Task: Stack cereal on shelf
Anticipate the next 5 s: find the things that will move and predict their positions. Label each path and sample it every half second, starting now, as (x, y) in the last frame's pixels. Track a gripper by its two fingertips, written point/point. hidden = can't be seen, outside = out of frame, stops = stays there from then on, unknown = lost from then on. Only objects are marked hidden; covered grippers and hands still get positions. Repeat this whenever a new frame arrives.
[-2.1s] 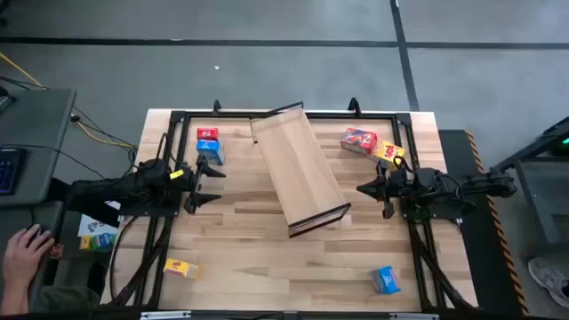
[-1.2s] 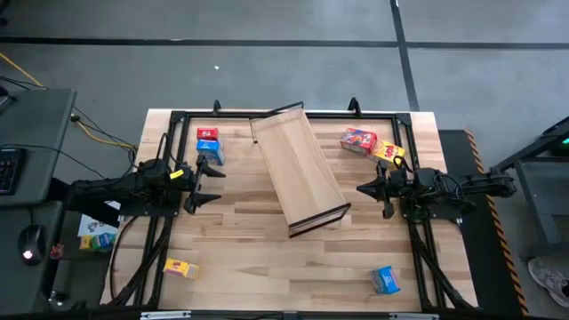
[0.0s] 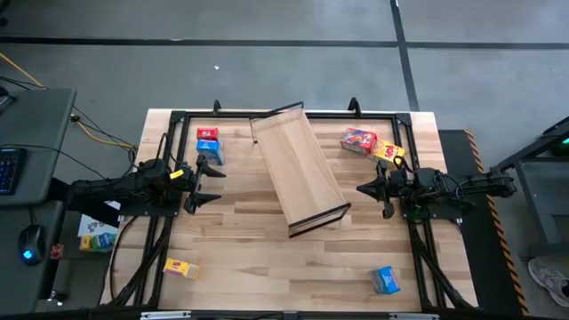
robot's right gripper: (356, 189)/(356, 189) (356, 189)/(356, 189) (356, 189)/(356, 189) (356, 189)/(356, 189) (356, 189)/(356, 189) (356, 189)/(356, 189) (356, 189)/(356, 189) (356, 189)/(356, 189) (356, 188)/(356, 188) (376, 162)/(376, 162) (364, 134)/(369, 131)

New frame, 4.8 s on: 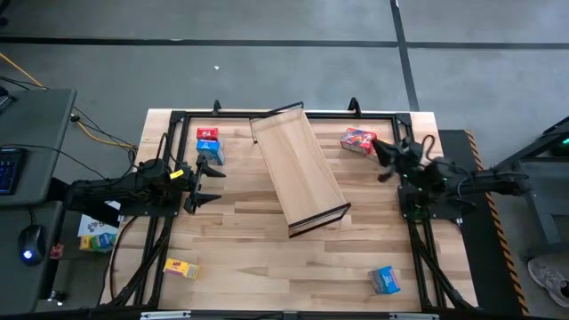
red cereal box: (358, 141) (358, 141) (358, 141) (358, 141) (358, 141) (359, 142) (350, 133) (335, 117) (321, 111) (308, 113) (295, 115)
robot's right gripper: (370, 140)/(370, 139) (364, 146)/(376, 140) (366, 142)/(380, 140) (366, 138)/(378, 139) (366, 140)/(374, 140) (370, 140)/(371, 140) (372, 134)/(372, 134) (361, 103)/(361, 103) (313, 114)/(313, 114) (290, 115)/(290, 115) (289, 111)/(289, 111)

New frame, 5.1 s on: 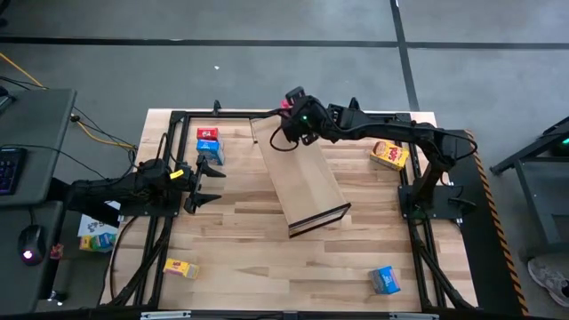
robot's right gripper: (289, 111)/(289, 111) (290, 110)/(290, 110) (290, 112)/(288, 108) (292, 110)/(289, 102) (295, 105)/(294, 101) (304, 98)/(304, 97) (313, 114)/(313, 114) (315, 110)/(315, 110) (312, 111)/(312, 111) (304, 112)/(305, 112) (292, 117)/(299, 110)

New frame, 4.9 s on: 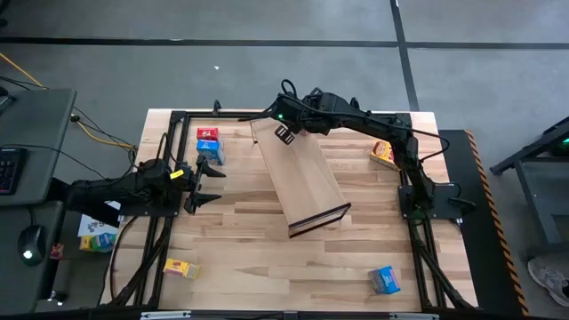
robot's right gripper: (293, 117)/(300, 110) (287, 113)/(294, 105) (325, 103)/(329, 98) (324, 117)/(324, 117) (314, 117)/(314, 117) (310, 118)/(310, 118) (308, 124)/(308, 124) (336, 126)/(336, 126) (346, 144)/(346, 144) (346, 144)/(346, 144) (349, 138)/(349, 138)

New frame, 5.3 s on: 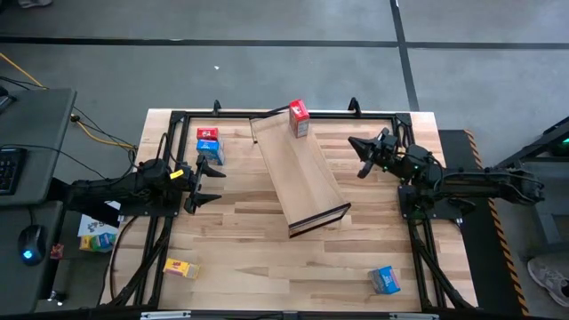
robot's left gripper: (226, 177)/(221, 196) (226, 177)/(221, 196) (219, 166)/(216, 187) (231, 151)/(233, 171) (215, 118)/(224, 134) (208, 114)/(219, 128) (213, 124)/(219, 140) (203, 115)/(210, 131) (203, 120)/(208, 137) (209, 120)/(213, 137) (212, 114)/(216, 131)

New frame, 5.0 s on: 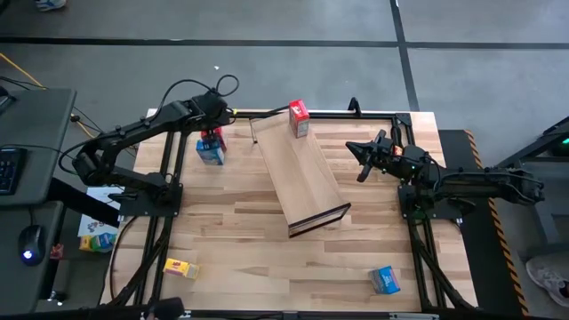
red cereal box: (213, 140) (213, 140) (213, 141) (213, 142) (214, 134) (216, 116) (245, 131) (264, 131) (270, 129) stops
robot's left gripper: (212, 114)/(216, 131) (220, 122)/(223, 139) (215, 122)/(220, 138) (216, 125)/(220, 141) (215, 128)/(218, 137) (215, 108)/(217, 116) (240, 121)/(241, 130) (267, 128)/(265, 137) (269, 124)/(268, 132) (269, 123)/(268, 132) (271, 117)/(268, 132)

